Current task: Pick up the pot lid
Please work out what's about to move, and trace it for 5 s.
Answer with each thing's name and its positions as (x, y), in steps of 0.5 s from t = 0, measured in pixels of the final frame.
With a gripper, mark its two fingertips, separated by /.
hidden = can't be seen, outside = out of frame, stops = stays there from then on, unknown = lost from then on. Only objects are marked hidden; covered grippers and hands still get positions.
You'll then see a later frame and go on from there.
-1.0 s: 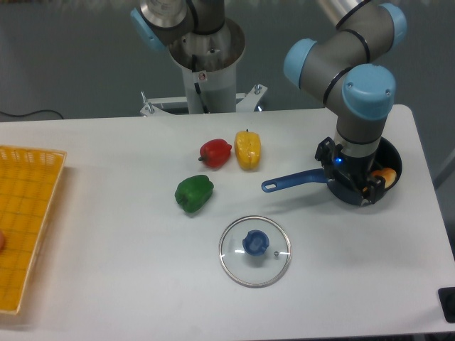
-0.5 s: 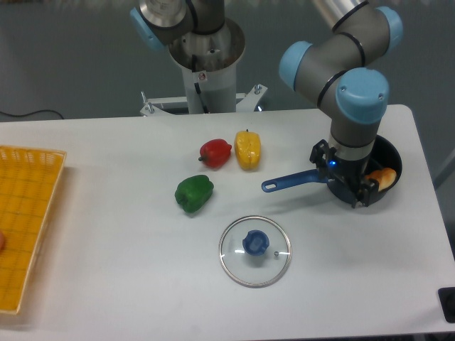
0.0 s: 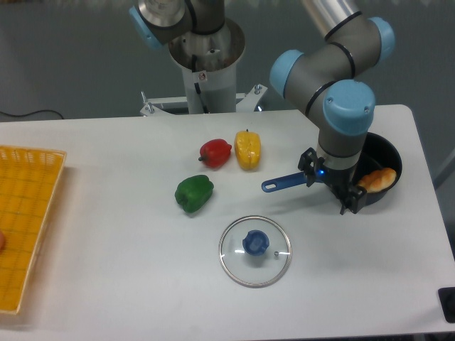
gripper: (342, 210)/(311, 184) (333, 217)/(298, 196) (315, 219)/(275, 208) (301, 220)/(261, 218) (289, 230)/(250, 232) (277, 235)/(239, 235) (277, 238)/(239, 238) (276, 242)/(238, 242) (273, 243)/(236, 242) (269, 244)/(239, 243) (267, 244)/(241, 244)

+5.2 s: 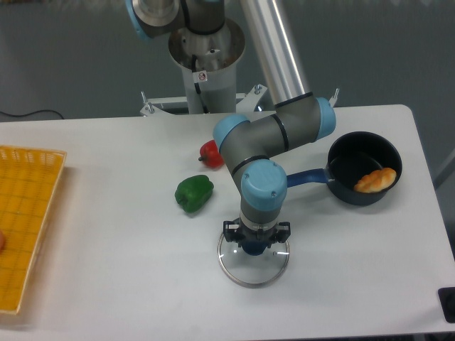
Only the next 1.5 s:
glass pot lid with blue knob: (253, 251) (255, 250) (257, 245) (268, 232)
gripper: (266, 244)/(242, 244) (267, 244)/(244, 243) (270, 240)/(246, 239) (281, 227)/(257, 225)

